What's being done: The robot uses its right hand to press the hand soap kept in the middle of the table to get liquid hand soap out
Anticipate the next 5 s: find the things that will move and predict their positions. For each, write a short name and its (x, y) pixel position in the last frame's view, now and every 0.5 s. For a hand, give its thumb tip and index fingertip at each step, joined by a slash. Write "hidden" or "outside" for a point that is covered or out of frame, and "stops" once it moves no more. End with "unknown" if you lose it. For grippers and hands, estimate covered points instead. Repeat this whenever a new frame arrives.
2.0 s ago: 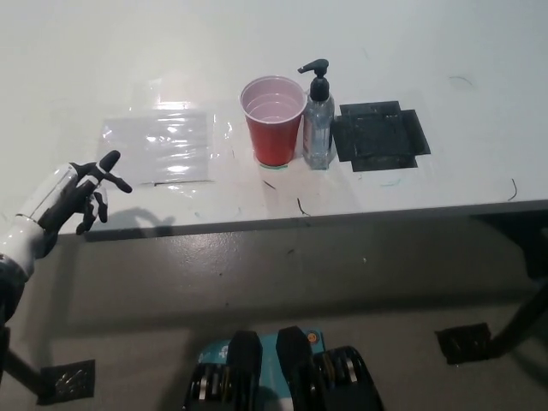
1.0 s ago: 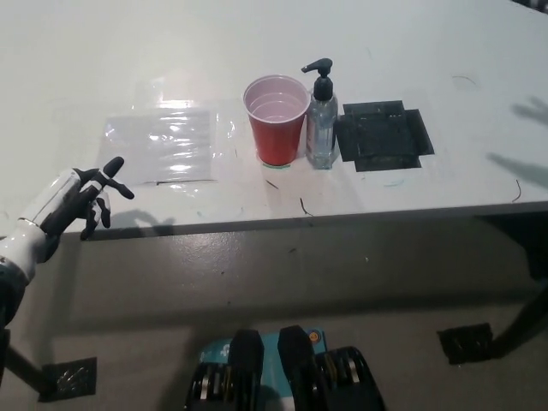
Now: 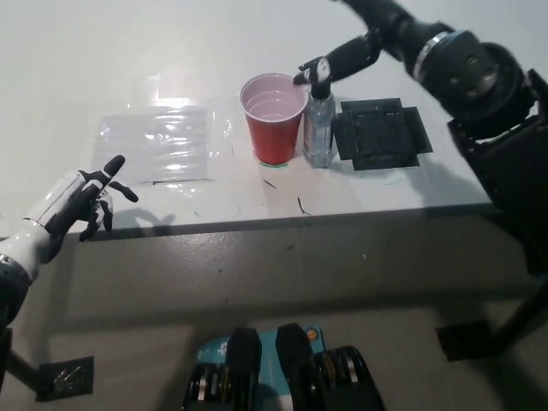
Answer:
left robot hand: (122, 158)/(136, 200) (121, 157)/(141, 204) (134, 164)/(152, 212) (138, 166)/(153, 213) (140, 154)/(155, 200) (143, 150)/(154, 194) (140, 146)/(155, 192) (140, 138)/(155, 185) (140, 129)/(154, 176) (144, 126)/(155, 170) (141, 120)/(156, 169)
right robot hand: (295, 80)/(278, 0) (289, 119)/(262, 15) (305, 146)/(266, 54) (310, 146)/(259, 63) (295, 152)/(245, 69) (319, 154)/(267, 73) (327, 151)/(274, 74) (305, 152)/(264, 65) (322, 148)/(282, 63) (323, 148)/(284, 63) (305, 152)/(267, 66)

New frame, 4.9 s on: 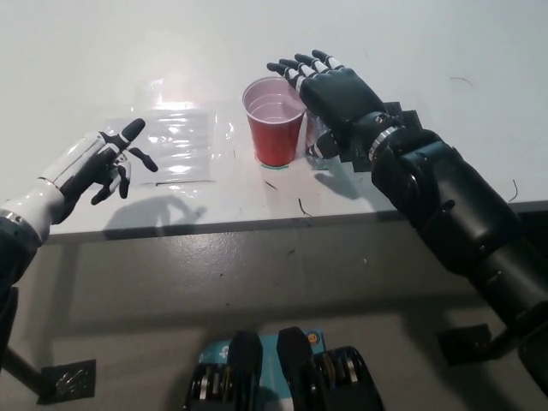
left robot hand: (141, 122)/(156, 170) (140, 112)/(156, 162) (140, 106)/(157, 158) (140, 94)/(156, 146) (139, 94)/(156, 146) (140, 102)/(155, 152) (139, 133)/(152, 181) (137, 152)/(149, 199) (132, 159)/(145, 208) (128, 161)/(142, 210) (125, 160)/(140, 210)
right robot hand: (306, 152)/(267, 66) (303, 152)/(267, 65) (301, 151)/(265, 65) (295, 152)/(260, 65) (295, 152)/(260, 64) (295, 152)/(261, 64) (308, 125)/(270, 31) (312, 66)/(289, 7) (391, 46)/(400, 0) (476, 121)/(514, 24) (505, 222)/(546, 137)

